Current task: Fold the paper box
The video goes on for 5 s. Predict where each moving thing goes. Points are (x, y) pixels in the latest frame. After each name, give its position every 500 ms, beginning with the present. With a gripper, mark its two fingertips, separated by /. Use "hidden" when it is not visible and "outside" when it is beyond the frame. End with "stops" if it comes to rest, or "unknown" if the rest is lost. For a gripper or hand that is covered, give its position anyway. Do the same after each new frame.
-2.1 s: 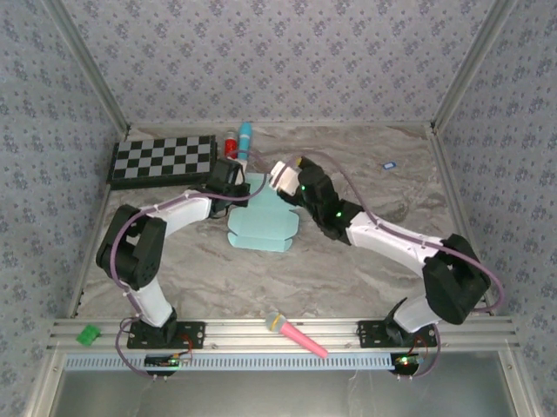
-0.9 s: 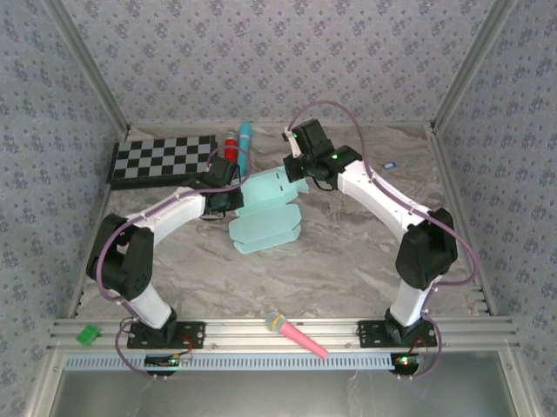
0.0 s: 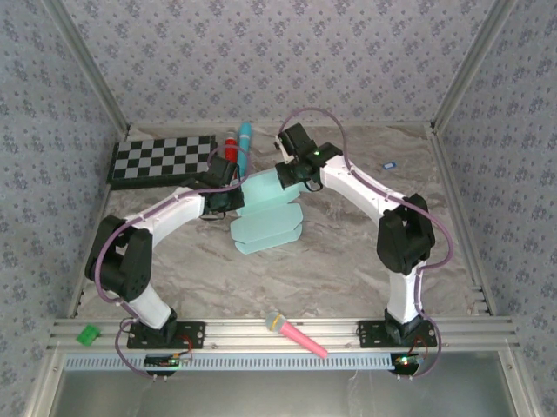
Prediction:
robot's right gripper: (288, 174)/(288, 174) (284, 177)/(284, 177) (295, 177)/(295, 177) (301, 185)/(301, 185) (302, 189)/(302, 189) (301, 191)/(302, 191) (291, 185)/(291, 185) (295, 184)/(295, 184) (303, 186)/(304, 186) (300, 191)/(303, 191) (291, 189)/(299, 188)

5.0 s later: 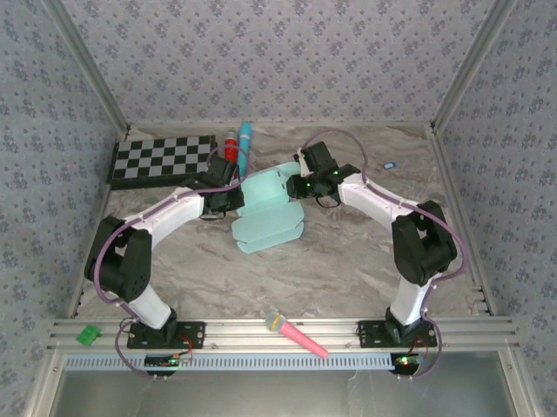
robot's right gripper: (291, 189)/(299, 188) (285, 192)/(293, 191) (295, 186)/(304, 184) (325, 176)/(333, 176) (314, 178)/(322, 177) (303, 183)/(310, 180) (294, 190)/(300, 187) (293, 193)/(300, 189) (290, 195)/(298, 190) (286, 197)/(295, 191) (282, 194)/(292, 187)

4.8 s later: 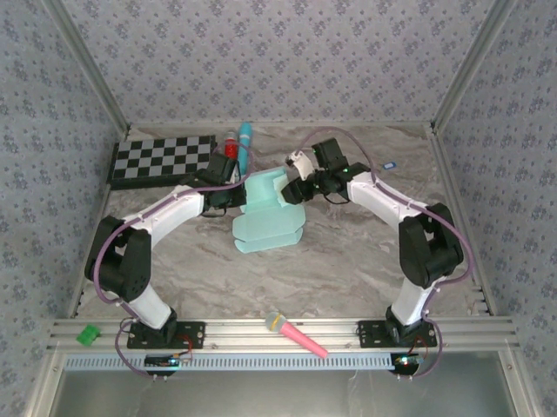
robot's right gripper: (283, 194)/(292, 188) (283, 196)/(292, 189) (284, 194)/(293, 188) (289, 187)/(294, 184) (293, 183)/(296, 182) (295, 182)/(297, 182) (295, 183)/(297, 182) (292, 184)/(301, 181) (286, 177)/(299, 173) (290, 174)/(298, 172) (290, 172)/(293, 171)

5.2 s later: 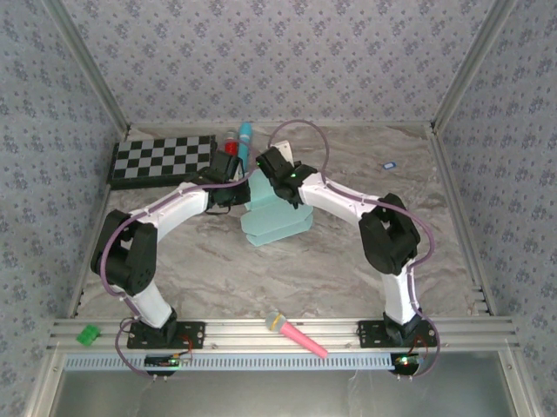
mint green paper box: (273, 205) (272, 206) (273, 207) (280, 203) (282, 205) (284, 211) (284, 209) (286, 211) (291, 212) (296, 210) (305, 207)
robot's left gripper: (243, 195)/(245, 195) (242, 197)/(244, 197) (242, 198)/(244, 198) (247, 202)/(248, 201) (253, 222)/(254, 220) (259, 233)/(260, 232) (263, 234)/(264, 232) (264, 236)/(264, 234) (266, 238)/(267, 236) (269, 243)/(275, 227) (269, 236)/(284, 210)
robot's right gripper: (291, 171)/(293, 171) (289, 174)/(299, 171) (285, 180)/(303, 175) (333, 173)/(352, 173) (366, 194)/(384, 199) (339, 195)/(356, 199) (305, 200)/(320, 202) (312, 201)/(322, 203) (320, 205)/(322, 205) (326, 197)/(327, 197) (333, 189)/(333, 189)

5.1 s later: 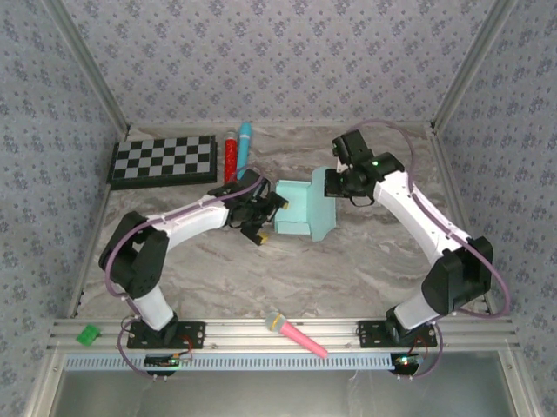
mint green paper box: (306, 206) (303, 216) (300, 226) (293, 231) (293, 232) (293, 232) (293, 232) (293, 232) (294, 228) stops
robot's left gripper: (267, 235)/(283, 209) (233, 208)/(261, 195) (201, 202)/(232, 198) (194, 209)/(224, 204) (202, 217)/(230, 213) (228, 227)/(250, 227) (243, 231)/(260, 231) (258, 236)/(269, 235) (265, 235)/(274, 234) (253, 230)/(268, 229) (234, 223)/(250, 229)
robot's right gripper: (334, 188)/(334, 188) (329, 180)/(329, 180) (304, 194)/(304, 193) (286, 203)/(287, 200) (281, 200)/(285, 183) (334, 189)/(352, 179) (344, 253)/(360, 255) (325, 241)/(335, 244) (320, 220)/(329, 222) (321, 218)/(331, 219) (324, 221)/(335, 223)

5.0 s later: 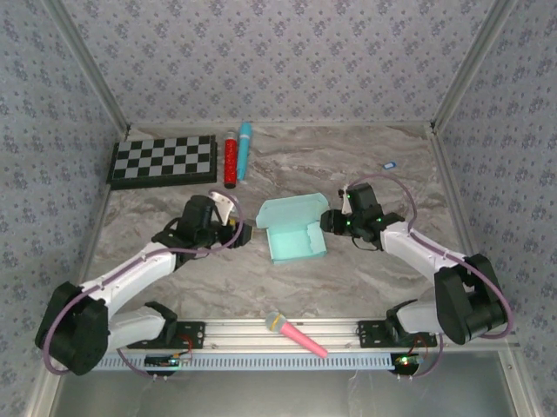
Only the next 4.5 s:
robot's left gripper: (234, 223)/(250, 228) (251, 216)/(262, 225) (262, 212)/(267, 216) (265, 214)/(265, 214) stops
robot's right gripper: (324, 222)/(335, 223) (324, 225)/(335, 226) (324, 225)/(335, 227) (324, 230)/(336, 232) (317, 231)/(329, 232) (316, 231)/(326, 232) (320, 230)/(328, 231) stops

